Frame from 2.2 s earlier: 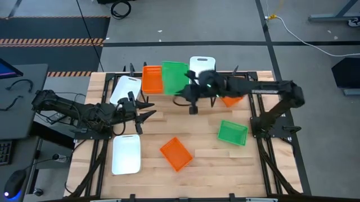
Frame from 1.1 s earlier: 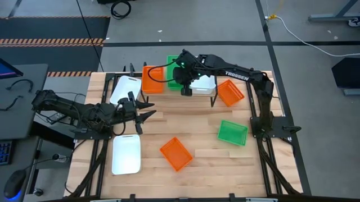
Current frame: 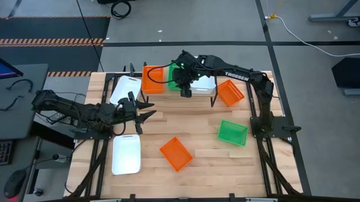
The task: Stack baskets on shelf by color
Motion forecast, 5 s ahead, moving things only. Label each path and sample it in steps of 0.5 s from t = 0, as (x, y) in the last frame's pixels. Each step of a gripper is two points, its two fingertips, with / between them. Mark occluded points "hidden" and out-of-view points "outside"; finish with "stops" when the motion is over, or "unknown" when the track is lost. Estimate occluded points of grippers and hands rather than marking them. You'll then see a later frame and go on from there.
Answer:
orange perforated basket: (176, 154) (176, 154) (176, 154) (176, 154) (176, 154) (176, 154) (176, 154) (175, 152) (174, 150) (173, 147) (165, 121)
robot's left gripper: (155, 104)/(156, 110) (155, 105)/(156, 111) (155, 106)/(156, 112) (160, 123)/(160, 129) (161, 136)/(161, 142) (170, 153)/(170, 159) (182, 168)/(183, 175) (181, 157)/(184, 167) (182, 162)/(184, 171) (177, 161)/(177, 162) (164, 132)/(164, 133)
robot's right gripper: (176, 87)/(175, 82) (181, 105)/(180, 100) (187, 128)/(185, 123) (192, 157)/(190, 151) (189, 170)/(187, 164) (196, 167)/(195, 162) (211, 171)/(211, 165) stops

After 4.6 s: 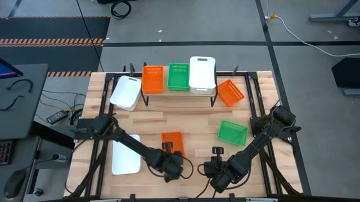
orange perforated basket: (173, 147) (164, 115) (154, 82) (151, 71) (152, 75) (153, 78) (153, 77) (153, 77) (153, 77) (154, 76) (154, 74)
robot's left gripper: (174, 158)/(174, 159) (160, 123)/(160, 123) (157, 94)/(157, 94) (153, 86)/(153, 86) (151, 91)/(151, 91) (153, 86)/(154, 91) (154, 82)/(155, 87) (152, 91)/(152, 92) (152, 90)/(152, 91) (157, 89)/(157, 92) (153, 92)/(153, 95)
robot's right gripper: (210, 169)/(210, 163) (208, 169)/(208, 163) (201, 168)/(200, 162) (200, 165)/(199, 160) stops

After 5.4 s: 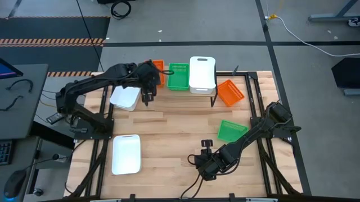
orange perforated basket: (154, 74) (154, 74) (154, 75) (154, 78) (154, 80) stops
robot's left gripper: (153, 81)/(154, 87) (156, 80)/(157, 88) (155, 88)/(155, 93) (154, 92)/(154, 97) (153, 92)/(153, 96) (153, 92)/(154, 98) (161, 99)/(161, 106) (160, 119)/(160, 124) (157, 123)/(158, 128) (154, 125)/(155, 130) (147, 127)/(147, 132)
robot's right gripper: (201, 162)/(200, 157) (201, 162)/(200, 157) (201, 162)/(200, 157) (201, 162)/(200, 157) (200, 160)/(199, 155) (200, 160)/(200, 154) (207, 151)/(208, 146) (219, 153)/(221, 148) (229, 148)/(232, 143) (225, 138)/(228, 135) (218, 139)/(221, 135)

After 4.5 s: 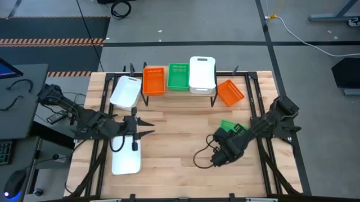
white plastic basket: (127, 154) (127, 154) (127, 154) (127, 154) (127, 154) (127, 154) (127, 154) (127, 154) (127, 154) (130, 152) (132, 149)
robot's left gripper: (154, 125)/(155, 130) (147, 127)/(147, 132) (145, 130)/(145, 135) (146, 127)/(145, 132) (147, 129)/(146, 134) (137, 143)/(137, 147) (128, 165)/(127, 170) (122, 171)/(122, 181) (121, 168)/(122, 177) (122, 170)/(123, 176) (125, 171)/(125, 172)
robot's right gripper: (225, 138)/(228, 135) (218, 139)/(221, 135) (215, 138)/(219, 134) (208, 134)/(212, 131) (190, 143)/(192, 138) (196, 149)/(198, 143) (199, 149)/(200, 143) (200, 151)/(201, 145) (200, 152)/(201, 146) stops

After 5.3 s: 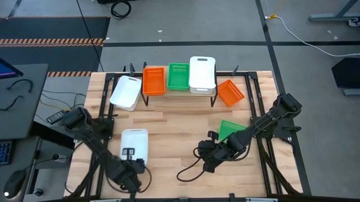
white plastic basket: (134, 148) (155, 140) (177, 132) (181, 130) (181, 130) (181, 130) (181, 129) (182, 127) (188, 109) (196, 88) (203, 69)
robot's left gripper: (132, 166)/(132, 166) (168, 151)/(168, 152) (175, 145)/(175, 151) (167, 133)/(167, 142) (152, 129)/(154, 136) (156, 129)/(156, 137) (157, 132)/(157, 139) (155, 136)/(154, 144) stops
robot's right gripper: (200, 155)/(201, 150) (205, 164)/(206, 158) (204, 162)/(204, 156) (194, 157)/(194, 151) (183, 153)/(184, 146) (176, 150)/(177, 143) (176, 146)/(177, 139) (176, 145)/(176, 142) (178, 143)/(178, 143) (193, 123)/(193, 123) (197, 90)/(197, 90)

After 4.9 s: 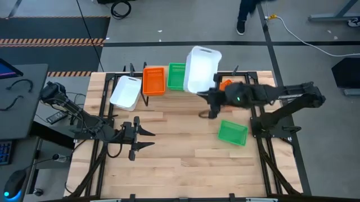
white plastic basket: (202, 70) (205, 65) (207, 64) (205, 67) (204, 68) (205, 70) (203, 74) stops
robot's left gripper: (155, 135)/(155, 143) (155, 131)/(155, 139) (157, 125)/(157, 132) stops
robot's right gripper: (197, 94)/(197, 94) (202, 83)/(202, 83) (205, 83)/(205, 83) (201, 86)/(201, 86) (202, 86)/(202, 86) (202, 87)/(202, 86) (201, 86)/(201, 83) (202, 88)/(202, 84) (202, 99)/(202, 94) (203, 109)/(203, 105) (201, 106)/(201, 102)

